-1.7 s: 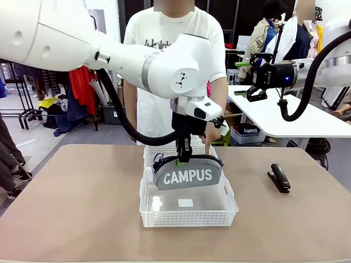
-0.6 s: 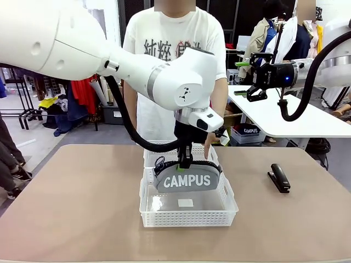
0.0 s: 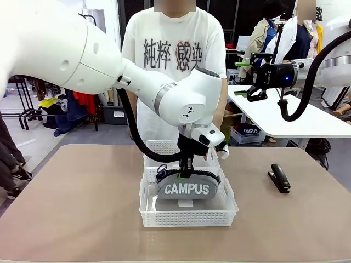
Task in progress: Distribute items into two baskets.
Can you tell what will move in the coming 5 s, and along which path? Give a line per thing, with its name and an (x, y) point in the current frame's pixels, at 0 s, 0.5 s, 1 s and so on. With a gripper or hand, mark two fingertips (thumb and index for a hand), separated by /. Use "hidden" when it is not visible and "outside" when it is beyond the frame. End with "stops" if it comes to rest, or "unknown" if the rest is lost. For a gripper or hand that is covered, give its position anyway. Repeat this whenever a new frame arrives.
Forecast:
gray CAMPUS pencil case: (188, 185) (189, 188) (189, 192) stops
hand on the right: (204, 146)/(206, 160) (204, 146)/(206, 160) (204, 146)/(206, 159) (203, 146)/(205, 160) (202, 146)/(205, 160) (202, 145)/(204, 159) (200, 142)/(204, 155) (205, 126)/(204, 134) (206, 140)/(208, 144) stops
robot's left gripper: (182, 179)/(182, 177) (183, 186)/(183, 183) (186, 188)/(184, 177) (187, 189)/(184, 172) (188, 187)/(184, 171) (188, 189)/(184, 172) (182, 180)/(176, 166) (177, 156)/(163, 152) (161, 137)/(143, 142) (160, 140)/(142, 145) (158, 138)/(140, 143)

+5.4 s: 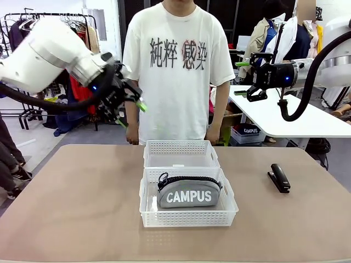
hand on the right: (206, 140)/(210, 145) (208, 140)/(211, 145) (209, 141)/(212, 146) (210, 141)/(212, 146) (210, 141)/(212, 146) (209, 141)/(212, 146) (208, 141)/(211, 146) (208, 141)/(211, 146) (208, 141)/(211, 146) (216, 134)/(225, 140) (231, 123)/(247, 131)
robot's left gripper: (144, 109)/(127, 124) (128, 88)/(113, 108) (108, 62)/(101, 87) (108, 56)/(104, 83) (109, 56)/(108, 84) stops

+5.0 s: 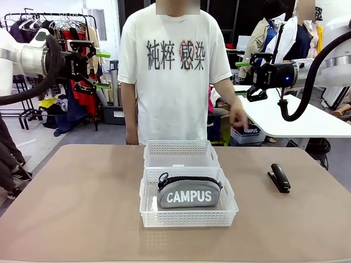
hand on the left: (137, 143)/(134, 146) (132, 143)/(129, 146) (129, 143)/(126, 146) (131, 143)/(128, 146) (134, 144)/(131, 146) stops
hand on the right: (231, 123)/(247, 131) (240, 133)/(259, 143) (243, 137)/(264, 150) (244, 139)/(264, 152) (244, 140)/(263, 154) (243, 140)/(262, 155) stops
robot's right gripper: (235, 92)/(236, 66) (235, 92)/(236, 66) (235, 92)/(236, 66) (235, 97)/(232, 71) (242, 107)/(227, 91) (272, 117)/(251, 115) (286, 127)/(265, 125) (285, 127)/(264, 126) (290, 136)/(268, 136) (296, 146)/(275, 148) (298, 154)/(277, 156)

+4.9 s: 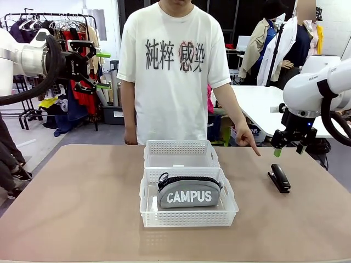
black stapler: (279, 178) (279, 178) (279, 178) (279, 178) (280, 178) (280, 179) (275, 159) (267, 130) (259, 99) (259, 84) (260, 80)
hand on the right: (241, 141)/(260, 156) (242, 141)/(261, 157) (242, 141)/(262, 157) (243, 141)/(262, 157) (244, 141)/(262, 156) (244, 140)/(263, 154) (244, 140)/(262, 153) (238, 138)/(252, 148) (230, 136)/(237, 140) (213, 139)/(217, 143) (208, 140)/(211, 145)
robot's right gripper: (298, 153)/(277, 155) (297, 162)/(276, 164) (293, 169)/(273, 170) (291, 171)/(271, 172) (286, 174)/(275, 174) (284, 174)/(277, 175) (280, 158)/(272, 158) (266, 123)/(258, 123) (261, 93)/(253, 92) (265, 76)/(257, 75) (265, 76)/(257, 75)

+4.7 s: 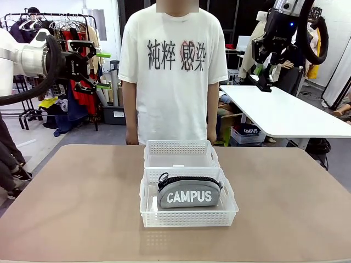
black stapler: (260, 79) (260, 80) (260, 81) (260, 81) (260, 81) (247, 81) (224, 86) (199, 98) (192, 110) (191, 118) (189, 131)
hand on the right: (208, 141)/(211, 145) (208, 140)/(212, 145) (202, 122)/(206, 133) (193, 122)/(198, 135) (190, 122)/(195, 136) (190, 120)/(195, 134) stops
robot's right gripper: (265, 75)/(257, 74) (265, 76)/(257, 75) (265, 76)/(257, 75) (265, 76)/(257, 75) (265, 76)/(257, 75) (253, 77)/(247, 79) (219, 80)/(216, 84) (195, 93)/(194, 98) (192, 104)/(192, 109) (191, 109)/(191, 113) (186, 133)/(186, 137)

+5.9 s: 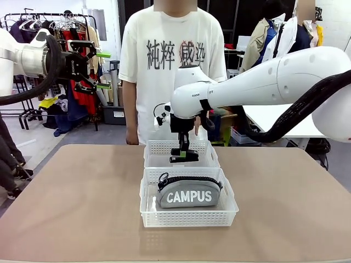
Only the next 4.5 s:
hand on the right: (193, 122)/(196, 135) (194, 122)/(197, 135) (194, 121)/(197, 135) (194, 121)/(197, 134) (194, 120)/(197, 134) (194, 120)/(197, 134) (195, 119)/(198, 132) (203, 119)/(206, 128) (209, 128)/(211, 134) (210, 140)/(212, 145)
robot's right gripper: (183, 151)/(184, 155) (183, 157)/(184, 160) (183, 155)/(184, 161) (183, 149)/(184, 160) (184, 145)/(184, 156) (184, 146)/(184, 157) (188, 147)/(188, 156) (204, 141)/(200, 140) (202, 140)/(196, 137) (202, 124)/(195, 113)

